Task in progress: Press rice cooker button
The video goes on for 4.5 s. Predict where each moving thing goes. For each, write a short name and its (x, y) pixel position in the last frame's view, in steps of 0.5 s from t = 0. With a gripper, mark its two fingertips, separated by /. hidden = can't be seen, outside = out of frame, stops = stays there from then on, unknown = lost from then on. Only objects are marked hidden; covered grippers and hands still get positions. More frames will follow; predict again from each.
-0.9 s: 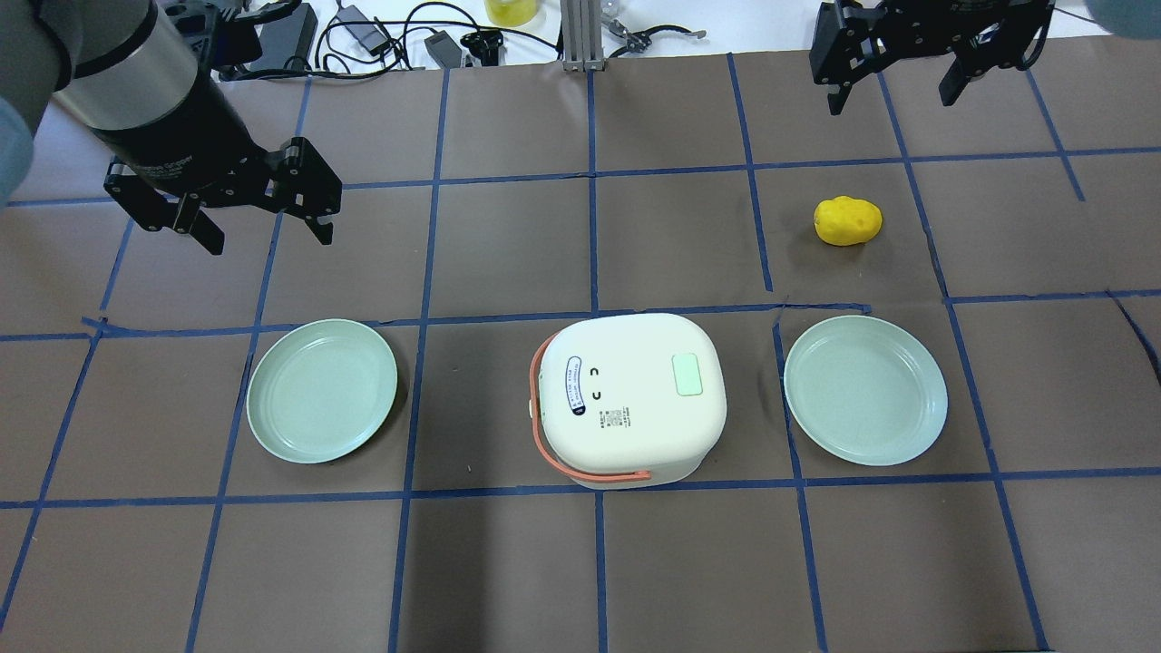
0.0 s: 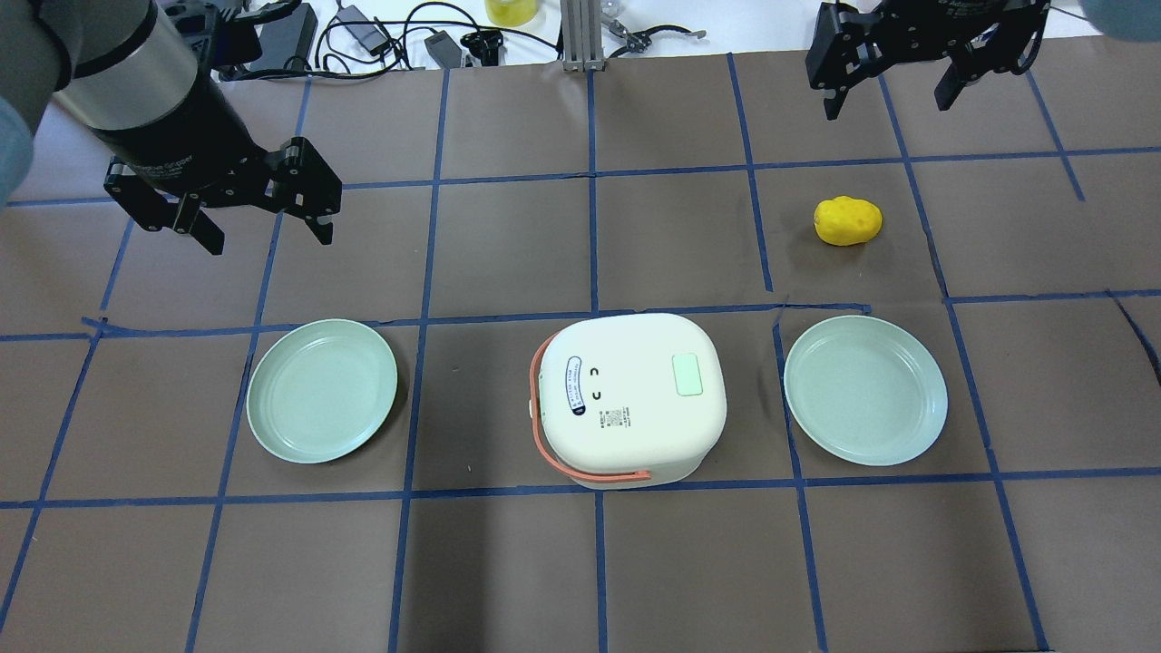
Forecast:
white rice cooker lid: (631, 392) (631, 392) (631, 392) (631, 392) (631, 392) (632, 391) (634, 386) (613, 377) (577, 365) (548, 355)
robot's right gripper: (834, 110)/(938, 102) (811, 143)/(882, 141) (755, 232)/(756, 232) (698, 326)/(698, 326) (690, 359)/(690, 359) (688, 365)/(688, 365) (694, 358)/(695, 358) (710, 248)/(792, 246) (789, 146)/(893, 150) (798, 129)/(904, 132)

